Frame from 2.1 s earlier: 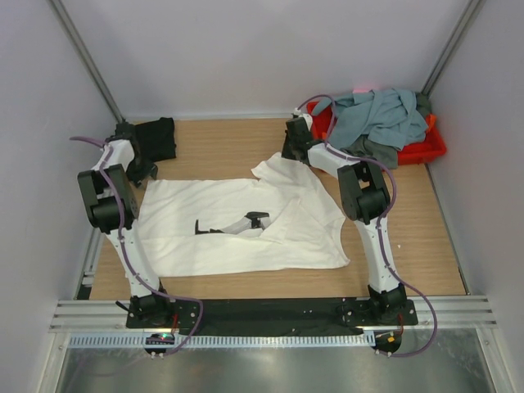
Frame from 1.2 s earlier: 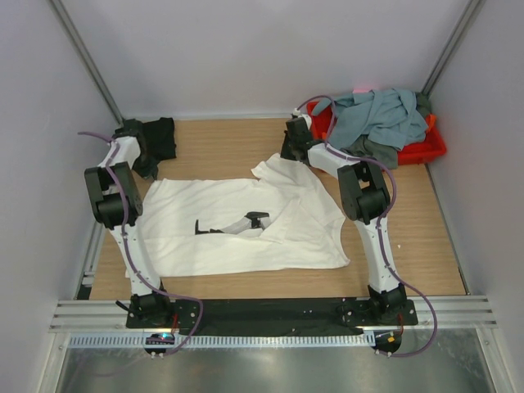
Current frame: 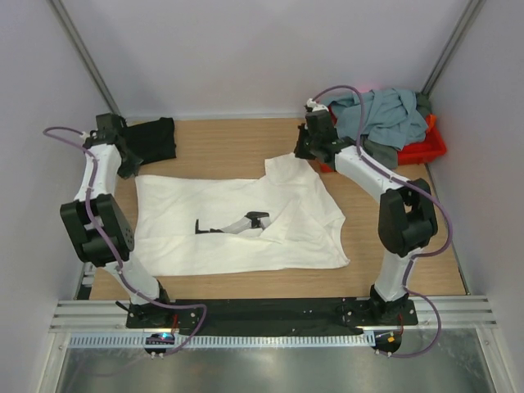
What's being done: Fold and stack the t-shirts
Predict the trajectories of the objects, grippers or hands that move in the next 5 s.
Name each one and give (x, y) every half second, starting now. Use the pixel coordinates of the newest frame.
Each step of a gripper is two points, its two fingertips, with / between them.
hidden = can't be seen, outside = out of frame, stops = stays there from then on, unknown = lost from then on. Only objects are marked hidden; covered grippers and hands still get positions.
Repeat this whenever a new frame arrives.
white t-shirt: (241, 220) (242, 222) (242, 230) (241, 235) (239, 238) (237, 237) (226, 231) (240, 225) (245, 220) stops
robot's left gripper: (135, 175)/(135, 175) (135, 185)/(135, 185) (135, 192)/(135, 192) (132, 203)/(132, 203) (112, 220)/(122, 210) (168, 216)/(178, 211) (186, 240)/(196, 235) (211, 263)/(221, 258) (234, 266)/(249, 260) (214, 248)/(232, 241) (214, 236)/(231, 232)
robot's right gripper: (296, 151)/(296, 151) (311, 161)/(312, 161) (322, 185)/(322, 185) (327, 209)/(328, 209) (327, 229)/(343, 235) (308, 235)/(326, 240) (273, 191)/(290, 193) (250, 148)/(266, 150) (246, 129)/(265, 132) (260, 107)/(284, 110) (255, 169)/(267, 169)

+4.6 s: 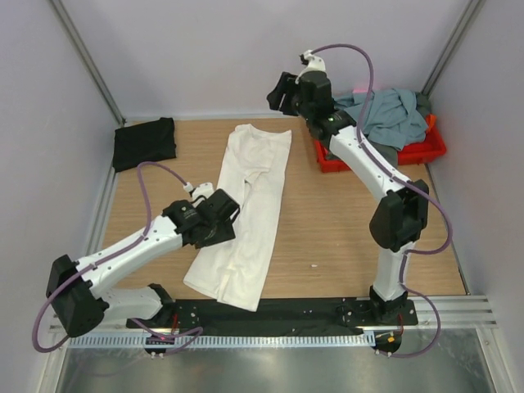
white t-shirt: (245, 219) (245, 219) (249, 209) (252, 203) stops
robot's left gripper: (209, 240)/(228, 235) (216, 246)/(232, 242) (223, 275)/(239, 268) (235, 274)/(252, 267) (200, 256)/(228, 244) (185, 267)/(208, 252) (199, 276)/(217, 264) (207, 278)/(221, 269) (213, 283)/(222, 277) (197, 281)/(213, 272) (209, 275)/(210, 274)
robot's right gripper: (267, 100)/(283, 102) (247, 177)/(260, 175) (244, 165)/(259, 165) (241, 155)/(259, 154) (256, 147)/(281, 146) (287, 259)/(310, 258) (272, 279)/(293, 279) (272, 282)/(284, 283) (277, 282)/(282, 283) stops

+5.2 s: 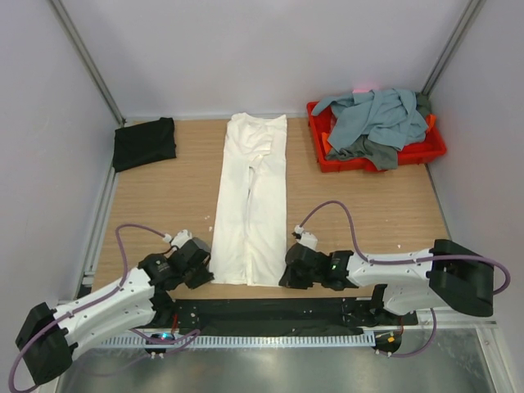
white t-shirt: (252, 203) (256, 208) (255, 185) (255, 180) (255, 175) stops
robot's left gripper: (212, 277)/(212, 277) (220, 276)/(221, 276) (216, 238)/(217, 238) (223, 203)/(223, 203) (226, 179)/(226, 178) (223, 174)/(223, 174) (210, 158)/(225, 152) (204, 210)/(221, 201) (210, 221)/(226, 212) (217, 224)/(228, 219) (225, 220)/(226, 220)
robot's right gripper: (282, 283)/(282, 283) (296, 287)/(296, 287) (289, 222)/(289, 222) (290, 192)/(290, 192) (286, 177)/(287, 177) (285, 169)/(285, 169) (284, 147)/(302, 150) (282, 201)/(301, 204) (285, 216)/(299, 219) (286, 216)/(293, 217) (288, 217)/(289, 217)

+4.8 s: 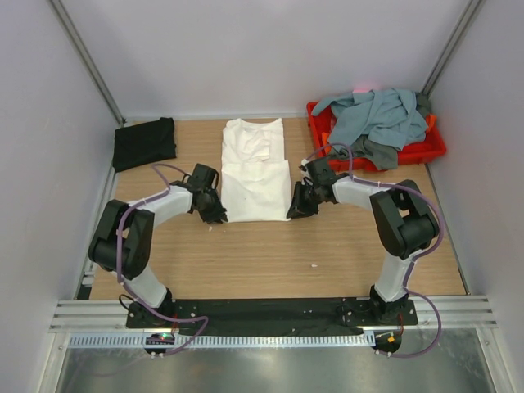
white t-shirt: (255, 172) (258, 176) (263, 200) (265, 205) (265, 203) (262, 194) stops
robot's left gripper: (223, 221)/(227, 220) (228, 221)/(228, 221) (236, 249)/(236, 249) (228, 238)/(228, 238) (225, 209)/(225, 209) (223, 142)/(239, 134) (214, 155)/(235, 148) (212, 191)/(231, 185) (216, 189)/(232, 184) (226, 184)/(236, 180) (238, 182)/(241, 180)
robot's right gripper: (288, 217)/(290, 217) (290, 218)/(290, 218) (304, 241)/(304, 241) (308, 232)/(308, 232) (308, 208)/(308, 208) (284, 140)/(303, 145) (287, 159)/(304, 163) (287, 201)/(288, 202) (293, 209)/(294, 209) stops

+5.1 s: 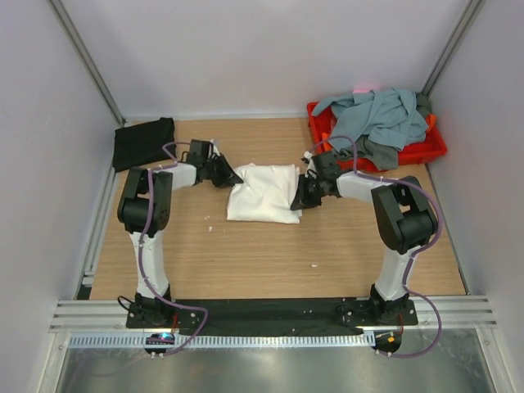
white t-shirt: (264, 194) (265, 196) (244, 183) (209, 163) (175, 139) (167, 129) (162, 123) (155, 122) (149, 127) (146, 137) (146, 137)
robot's left gripper: (242, 183)/(243, 182) (238, 182)/(238, 181) (222, 161)/(222, 161) (193, 139)/(193, 139) (164, 115)/(165, 114) (157, 103)/(157, 102) (152, 99)/(152, 99) (140, 98)/(140, 98) (121, 99)/(125, 98) (92, 121)/(116, 113) (138, 110)/(166, 106)
robot's right gripper: (292, 209)/(293, 209) (293, 211)/(315, 213) (308, 217)/(331, 221) stops

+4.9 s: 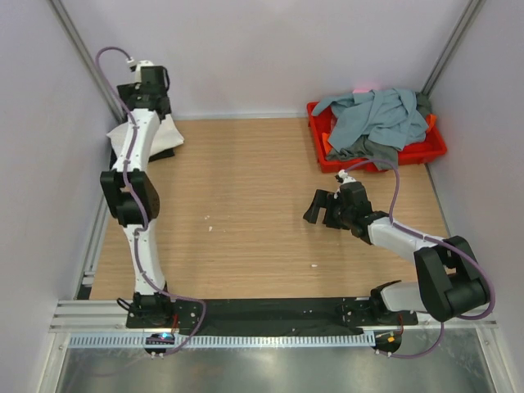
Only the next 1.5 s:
robot's left gripper: (129, 114)/(156, 109) (137, 138)/(163, 127) (126, 163)/(142, 149) (182, 146)/(213, 147)

